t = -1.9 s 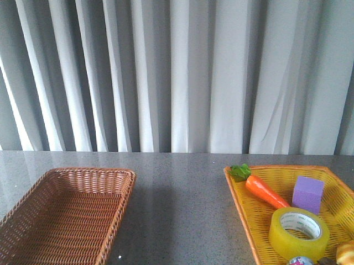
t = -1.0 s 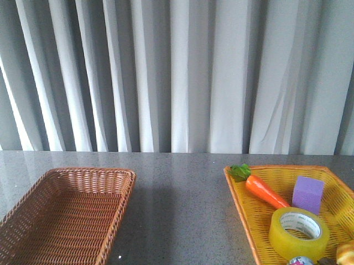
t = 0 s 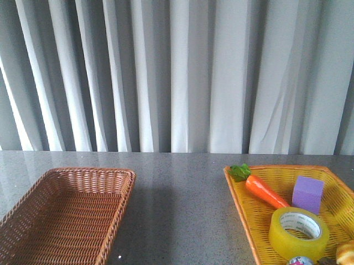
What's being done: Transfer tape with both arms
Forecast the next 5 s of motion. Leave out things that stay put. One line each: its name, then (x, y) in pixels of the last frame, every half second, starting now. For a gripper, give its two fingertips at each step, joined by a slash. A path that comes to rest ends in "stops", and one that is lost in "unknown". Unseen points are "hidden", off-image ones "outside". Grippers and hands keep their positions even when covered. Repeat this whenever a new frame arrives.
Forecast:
yellow tape roll: (299, 234) (299, 234) (299, 234) (299, 234) (299, 234) (299, 234) (288, 226) (233, 178) (197, 201) (180, 239) (181, 239)
robot's left gripper: outside outside outside outside/(1, 173) outside/(2, 194) outside/(2, 195) outside/(2, 195) outside/(2, 195) outside/(2, 202) outside/(2, 203) outside/(2, 205)
robot's right gripper: outside outside outside (339, 162)/outside (307, 211)/(337, 212) (303, 231)/(327, 231) (311, 231)/(320, 231) (266, 153)/(275, 151) (197, 207)/(204, 204) (194, 232)/(202, 228) (188, 190)/(212, 182)

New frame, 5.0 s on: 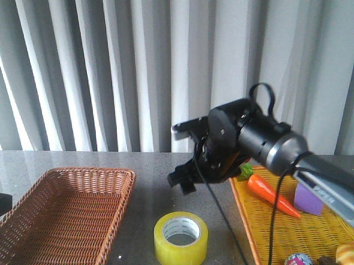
yellow tape roll: (181, 239) (181, 239) (181, 239) (181, 239) (181, 239) (181, 239) (182, 239) (183, 236) (176, 174) (125, 131) (75, 177)
robot's left gripper: outside/(2, 205) outside/(13, 198) (17, 181)/(49, 182) (130, 155)/(155, 159) (158, 217)/(181, 223) (160, 224)/(181, 229) (161, 224)/(169, 226) (161, 225)/(170, 227) (162, 157)/(170, 159) (93, 109)/(103, 110) (57, 180)/(66, 179)
robot's right gripper: (188, 189)/(212, 181) (329, 98)/outside outside stops

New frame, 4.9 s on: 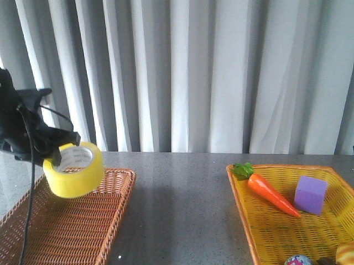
yellow tape roll: (74, 169) (81, 211) (83, 220) stops
robot's left gripper: (53, 164)/(62, 164) (62, 213)/(71, 213) (53, 212)/(75, 211) (15, 103)/(39, 100) outside outside outside outside outside outside outside

